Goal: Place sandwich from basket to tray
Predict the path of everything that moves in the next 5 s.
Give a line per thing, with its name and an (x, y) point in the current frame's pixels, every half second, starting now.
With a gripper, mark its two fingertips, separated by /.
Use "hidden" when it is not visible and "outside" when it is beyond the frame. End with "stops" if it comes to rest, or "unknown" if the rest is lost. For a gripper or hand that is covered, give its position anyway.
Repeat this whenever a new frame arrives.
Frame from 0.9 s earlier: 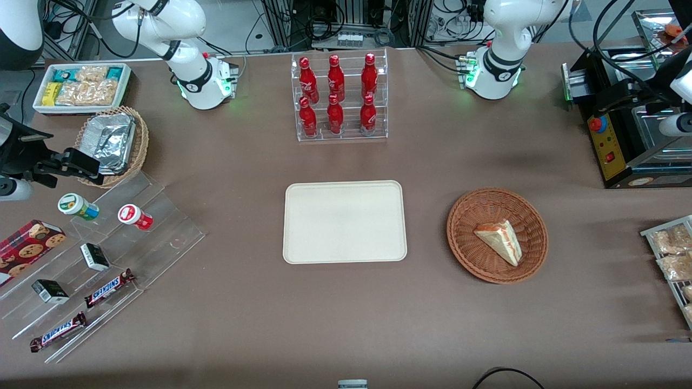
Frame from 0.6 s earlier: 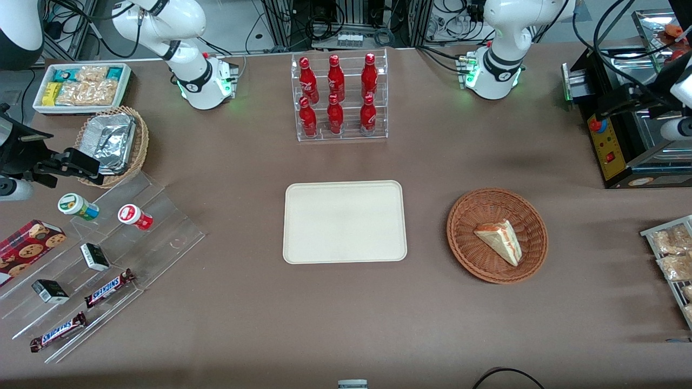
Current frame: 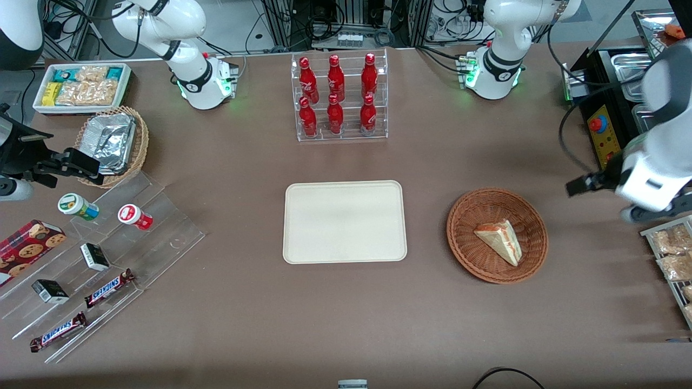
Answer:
triangular sandwich: (501, 240) (501, 240) (501, 240) (500, 242) (489, 233) (474, 219) (459, 204) (417, 212) (372, 222) (343, 229) (344, 230)
gripper: (571, 191)/(610, 181) (521, 231)/(544, 211) (499, 236)/(517, 215) (490, 238)/(503, 223) (499, 233)/(503, 229) (506, 202)/(510, 199) (454, 183)/(459, 180) (372, 187)/(377, 186) (338, 202)/(343, 201) (338, 207)/(342, 206) (335, 207)/(345, 206)

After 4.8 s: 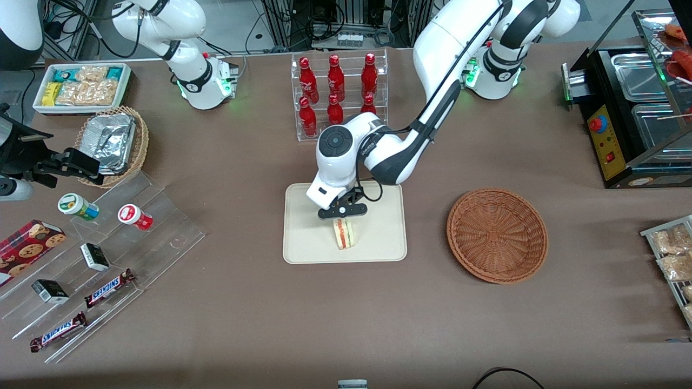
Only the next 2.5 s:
gripper: (336, 207)/(344, 206) (331, 206)/(350, 203) (369, 179)/(404, 167) (449, 166)/(489, 153) (524, 158)/(568, 150) (578, 155)/(622, 152)

